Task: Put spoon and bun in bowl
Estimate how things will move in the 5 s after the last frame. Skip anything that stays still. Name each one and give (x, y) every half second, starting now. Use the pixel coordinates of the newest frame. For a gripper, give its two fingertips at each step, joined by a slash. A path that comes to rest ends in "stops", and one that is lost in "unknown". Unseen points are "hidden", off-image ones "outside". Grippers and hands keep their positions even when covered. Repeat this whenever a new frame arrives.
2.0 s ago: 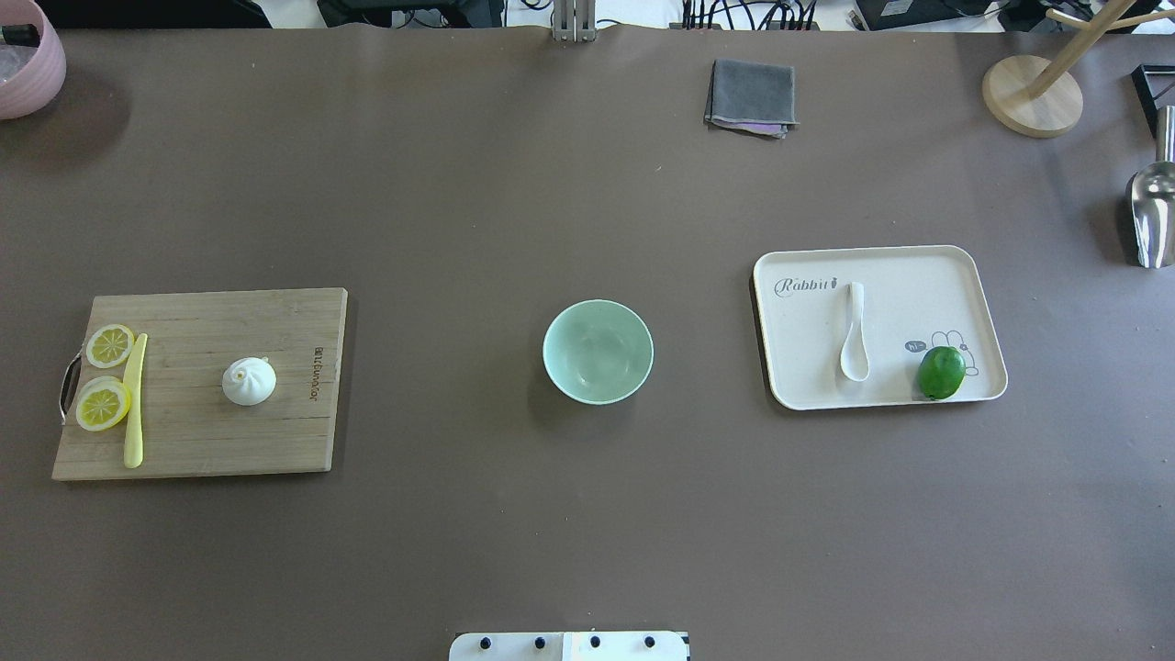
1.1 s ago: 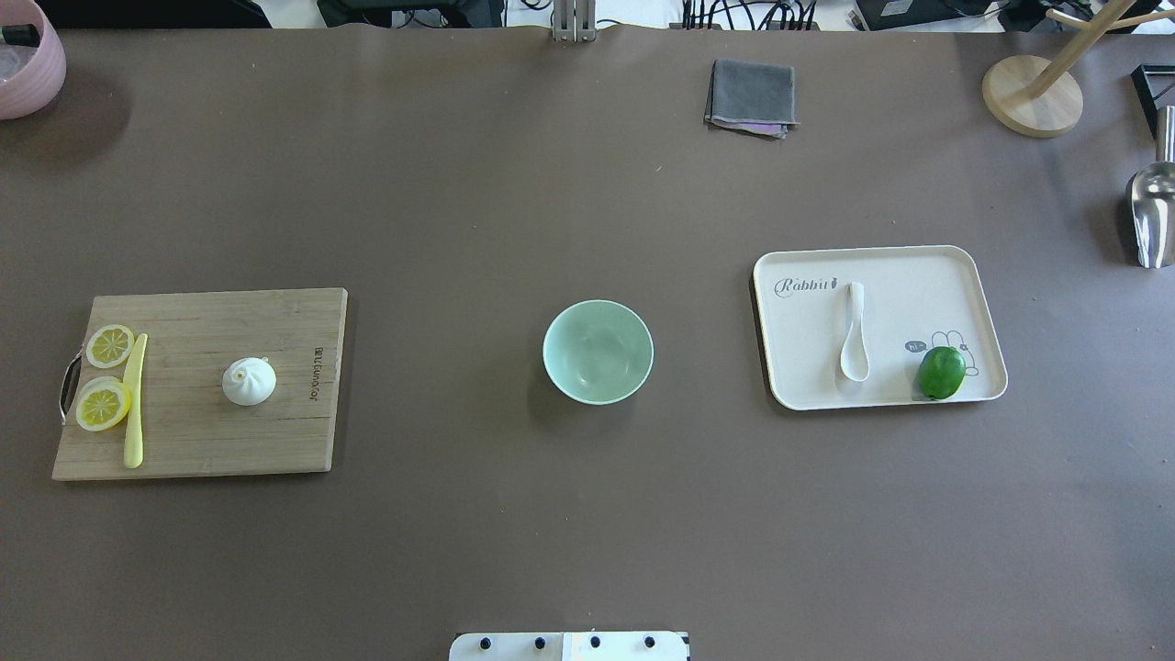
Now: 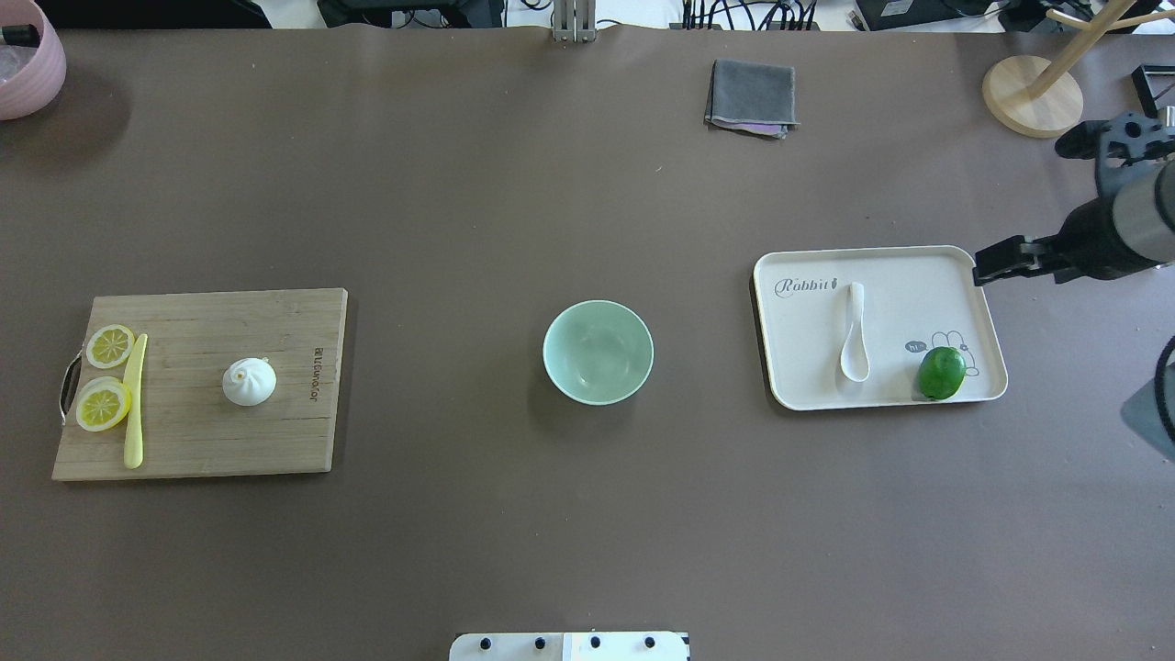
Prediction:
white ceramic spoon: (856, 336) (856, 336) (856, 336) (856, 336) (836, 329) (794, 313) (704, 306) (616, 343) stops
robot's left gripper: outside outside outside outside outside outside outside outside outside outside (33, 217)/(89, 241)
robot's right gripper: (982, 277)/(1057, 274) (873, 288)/(941, 289) (847, 299)/(903, 304) (840, 308)/(880, 316) (847, 312)/(862, 315) (809, 293)/(821, 296) (710, 281)/(722, 286) (630, 314)/(641, 322) (619, 297)/(652, 317) (673, 250)/(743, 275) (853, 213)/(931, 216)

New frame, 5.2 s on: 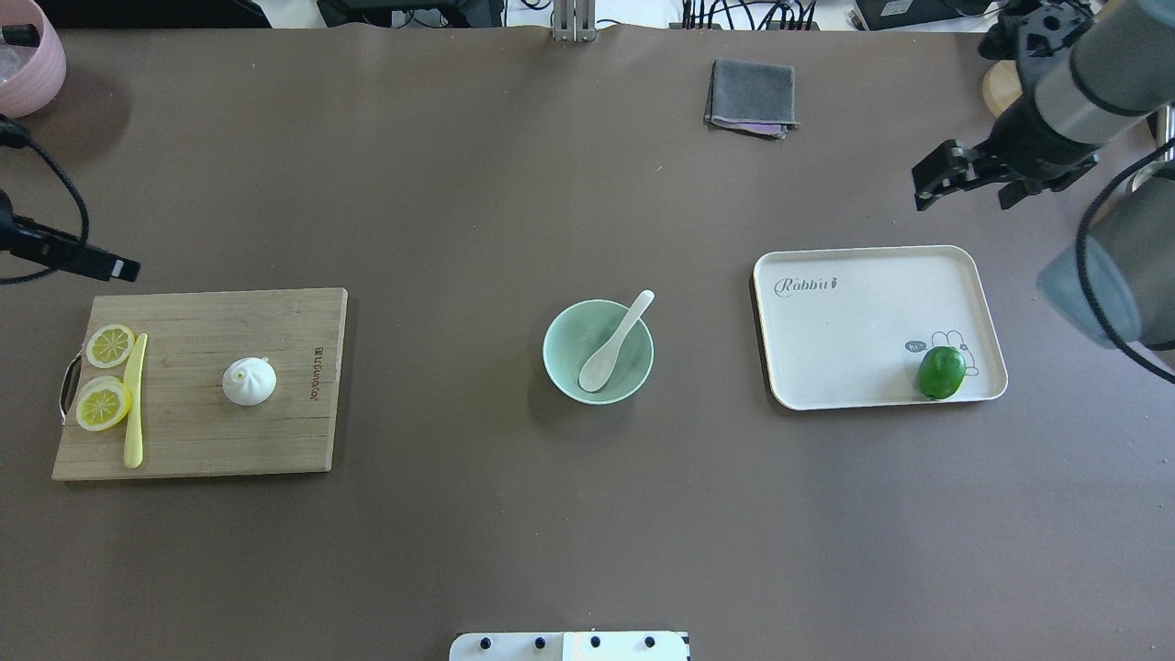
white steamed bun: (250, 380) (250, 380) (251, 380) (263, 376) (374, 370) (504, 370) (596, 370) (599, 371) stops
robot's left gripper: (81, 247)/(138, 271) (190, 333)/(246, 364) (223, 368)/(274, 398) (255, 371)/(283, 387) (366, 337)/(376, 343) (540, 353)/(553, 359) (567, 338)/(619, 355) (507, 318)/(569, 335) (260, 236)/(314, 257) outside outside
robot's right gripper: (921, 205)/(998, 203) (1131, 219)/outside (1166, 229)/outside (1166, 229)/outside (1167, 229)/outside (1168, 232)/outside (1168, 232)/outside (1173, 241)/outside outside outside outside

